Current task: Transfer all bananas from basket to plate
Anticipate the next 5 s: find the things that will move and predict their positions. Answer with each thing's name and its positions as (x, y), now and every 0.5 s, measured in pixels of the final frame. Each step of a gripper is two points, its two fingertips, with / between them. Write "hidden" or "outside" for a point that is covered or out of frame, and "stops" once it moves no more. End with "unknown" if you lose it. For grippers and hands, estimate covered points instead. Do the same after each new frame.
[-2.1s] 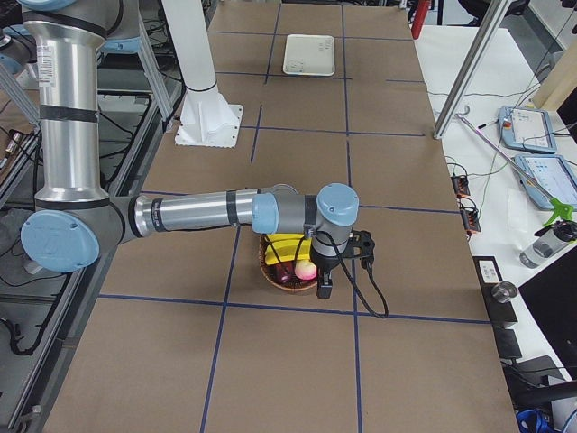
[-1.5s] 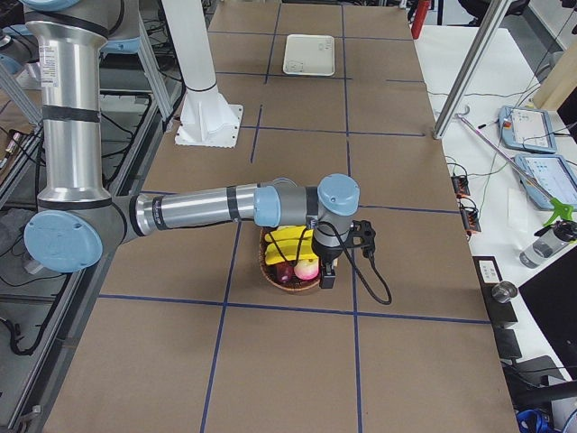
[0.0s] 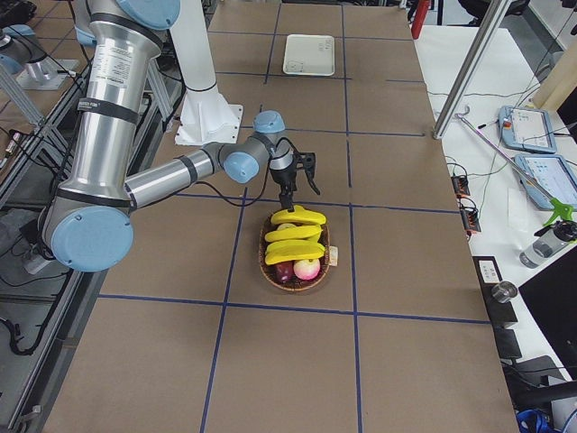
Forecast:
yellow banana: (298, 216) (298, 216) (299, 216) (300, 213) (306, 194) (313, 173) (317, 150) (317, 124) (316, 98) (316, 87) (315, 80)
robot's left gripper: outside outside outside outside outside outside outside (336, 13)/(332, 17) (333, 41)/(331, 43) (326, 57)/(323, 57) (319, 67)/(317, 68)
robot's right gripper: (295, 191)/(292, 210) (287, 202)/(285, 220) (285, 210)/(284, 222) (285, 211)/(284, 219) (285, 194)/(284, 203) (292, 169)/(291, 178) (307, 145)/(306, 154) (305, 112)/(304, 121) (301, 91)/(301, 100) (301, 81)/(301, 90) (299, 76)/(299, 85)

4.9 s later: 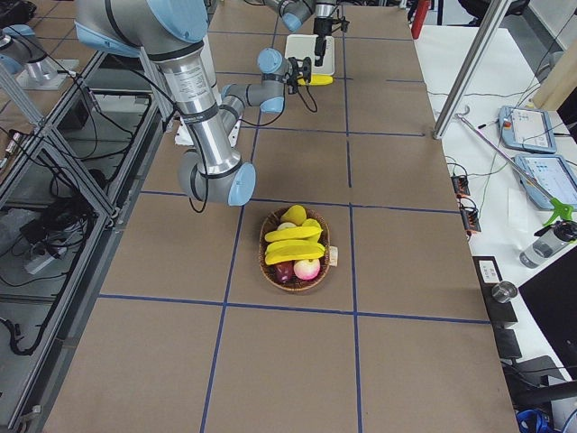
yellow banana: (315, 80) (314, 80) (313, 79) (313, 78) (314, 76) (315, 75) (318, 64) (321, 48) (323, 33) (320, 34) (317, 34)
robot's left gripper: (320, 66)/(317, 67) (317, 74)/(315, 75) (316, 81)/(315, 82) (315, 82)/(314, 83) (315, 83)/(314, 83) (315, 80)/(315, 81) (323, 65)/(324, 67) (328, 40)/(331, 42) (329, 32)/(332, 35) (323, 32)/(326, 35) (321, 32)/(324, 34)
robot's right gripper: (299, 76)/(299, 85) (297, 74)/(297, 83) (297, 74)/(297, 83) (297, 74)/(297, 83) (298, 71)/(297, 85) (298, 71)/(297, 93) (295, 88)/(293, 110) (303, 113)/(300, 133) (304, 118)/(302, 137) (305, 124)/(302, 143) (305, 126)/(302, 145)

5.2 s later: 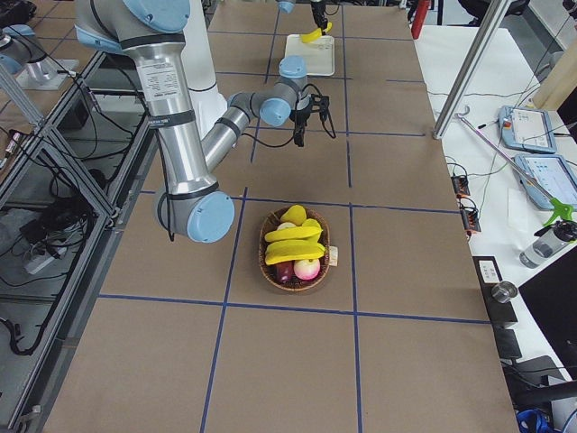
yellow banana: (293, 234) (293, 234) (293, 234) (293, 234) (293, 234) (293, 234) (293, 233) (293, 232) (292, 230) (292, 226) (292, 222)
robot's right gripper: (304, 127)/(301, 145) (304, 128)/(302, 147) (298, 152)/(299, 171) (285, 181)/(289, 200) (280, 204)/(285, 226) (277, 222)/(281, 246) (283, 216)/(287, 239) (283, 219)/(286, 240) (283, 218)/(286, 236) (281, 219)/(284, 235) (278, 223)/(281, 238)

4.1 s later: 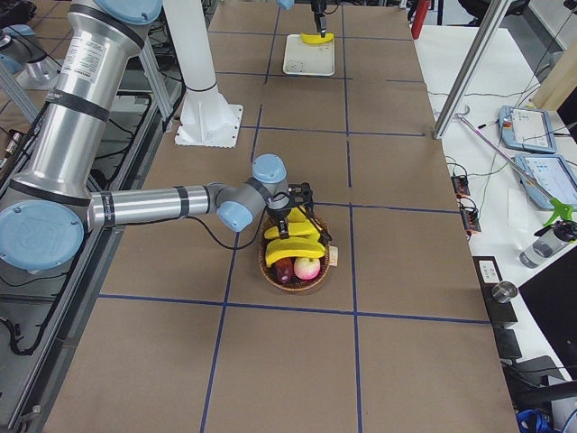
yellow banana: (292, 230) (292, 225) (292, 221) (291, 216) (303, 189) (316, 160) (322, 135) (314, 115) (306, 96) (300, 82) (300, 82)
robot's left gripper: (319, 32)/(323, 37) (319, 32)/(323, 37) (319, 32)/(323, 38) (320, 32)/(323, 38) (322, 33)/(324, 37) (328, 46)/(329, 47) (329, 53)/(332, 52) (327, 60)/(330, 57) (323, 70)/(327, 66) (313, 78)/(318, 74) (303, 89)/(306, 86)
robot's right gripper: (283, 218)/(286, 236) (280, 219)/(283, 235) (278, 224)/(281, 238) (280, 215)/(282, 225) (287, 194)/(288, 205) (304, 159)/(305, 169) (310, 128)/(309, 138) (302, 105)/(302, 115) (289, 82)/(289, 91) (287, 76)/(287, 86) (287, 76)/(287, 85)

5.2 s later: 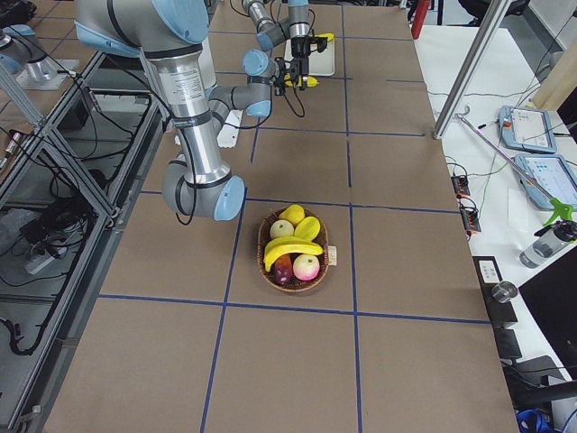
yellow banana: (300, 82) (301, 82) (301, 81) (302, 79) (304, 75) (306, 66) (309, 55) (311, 46) (312, 44) stops
robot's left gripper: (302, 90)/(305, 87) (303, 90)/(304, 89) (303, 90)/(305, 88) (306, 90)/(308, 89) (315, 83)/(318, 84) (319, 68)/(323, 69) (321, 56)/(325, 58) (322, 46)/(326, 48) (326, 45)/(329, 47) (323, 41)/(326, 44) (323, 39)/(327, 43)
robot's right gripper: (287, 76)/(287, 86) (286, 77)/(286, 86) (286, 70)/(286, 91) (285, 72)/(284, 95) (279, 90)/(277, 113) (286, 118)/(283, 141) (293, 138)/(290, 159) (296, 145)/(293, 166) stops

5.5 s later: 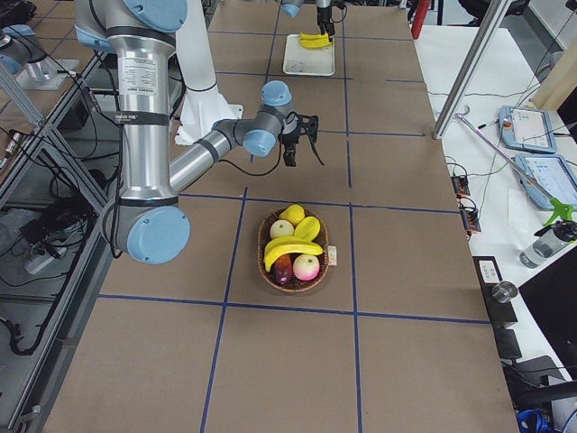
robot's left gripper: (323, 35)/(330, 41) (319, 43)/(324, 49) (316, 48)/(320, 55) stops
robot's right gripper: (296, 144)/(294, 165) (294, 157)/(294, 177) (287, 191)/(292, 211) (282, 231)/(291, 250) (282, 241)/(291, 259) (281, 245)/(289, 262) (281, 243)/(290, 261) (285, 240)/(293, 257) (285, 244)/(290, 254) (286, 242)/(289, 249) (287, 239)/(290, 246)

